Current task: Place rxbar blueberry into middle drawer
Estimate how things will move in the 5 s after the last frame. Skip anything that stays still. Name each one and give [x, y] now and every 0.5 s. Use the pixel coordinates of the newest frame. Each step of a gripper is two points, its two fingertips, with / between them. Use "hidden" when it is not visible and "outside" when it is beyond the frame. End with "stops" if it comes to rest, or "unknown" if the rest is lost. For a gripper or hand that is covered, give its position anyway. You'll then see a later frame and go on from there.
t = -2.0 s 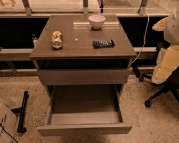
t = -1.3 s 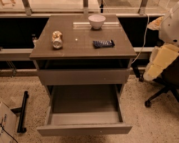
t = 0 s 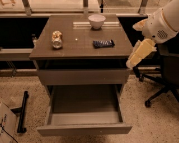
robot gripper with yellow fingers: [129, 66]/[134, 27] [126, 65]/[133, 27] [117, 61]/[128, 26] [108, 56]/[121, 26] [103, 52]/[116, 27] [102, 50]/[114, 29] [100, 48]/[112, 30] [98, 47]/[111, 33] [97, 48]/[109, 36] [100, 46]/[106, 39] [102, 46]/[105, 41]

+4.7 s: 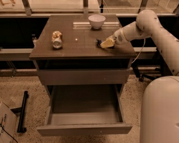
robot gripper with yellow fingers: [102, 46]/[105, 41] [102, 45]/[105, 41] [102, 45]/[105, 41] [102, 45]/[105, 41] [102, 45]/[105, 41] [102, 45]/[105, 41] [100, 48]/[106, 40] [97, 51]/[109, 38] [97, 51]/[109, 38] [98, 50]/[108, 38] [99, 49]/[107, 39]

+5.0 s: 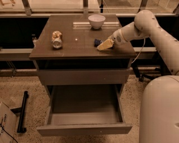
robot gripper with yellow fingers: [99, 49]/[107, 39] [101, 46]/[106, 40] [102, 45]/[105, 40] [102, 45]/[105, 40] [102, 45]/[105, 40] [99, 48]/[106, 39] [97, 49]/[108, 37] [96, 49]/[109, 34] [96, 49]/[109, 32] [96, 49]/[109, 32] [97, 50]/[111, 33]

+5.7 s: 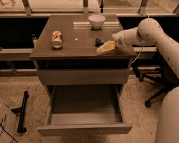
dark blue snack bar: [105, 44] [104, 44] [102, 45] [96, 45] [92, 53] stops
robot gripper with yellow fingers: [98, 51]/[112, 35] [99, 49]/[108, 39] [100, 46]/[104, 41] [97, 43]/[99, 38] [94, 43]/[95, 40] [93, 43]/[94, 39] [91, 48]/[94, 40] [91, 58]/[95, 40] [93, 64]/[97, 40] [93, 63]/[97, 43] [91, 59]/[95, 47]

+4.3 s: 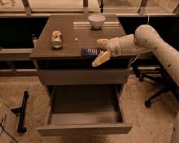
dark blue snack bar: [92, 53] [92, 53] [93, 53] [91, 50] [85, 44] [81, 51] [85, 66] [91, 79] [94, 84] [96, 87] [97, 90]
robot gripper with yellow fingers: [93, 65]/[98, 41] [92, 61]/[96, 46] [92, 58]/[95, 48] [91, 55]/[93, 46] [86, 49]/[88, 40] [82, 55]/[83, 45] [86, 70]/[87, 61] [91, 83]/[94, 74] [94, 87]/[98, 79] [96, 90]/[99, 82] [97, 93]/[101, 86]

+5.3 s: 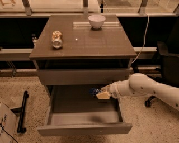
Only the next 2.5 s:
dark blue snack bar: [98, 93] [98, 99] [99, 104] [101, 108] stops
robot gripper with yellow fingers: [97, 96]/[101, 89] [97, 102]/[102, 96] [98, 106]/[103, 101] [100, 110]/[104, 106] [101, 112]/[105, 108] [100, 112]/[105, 108]

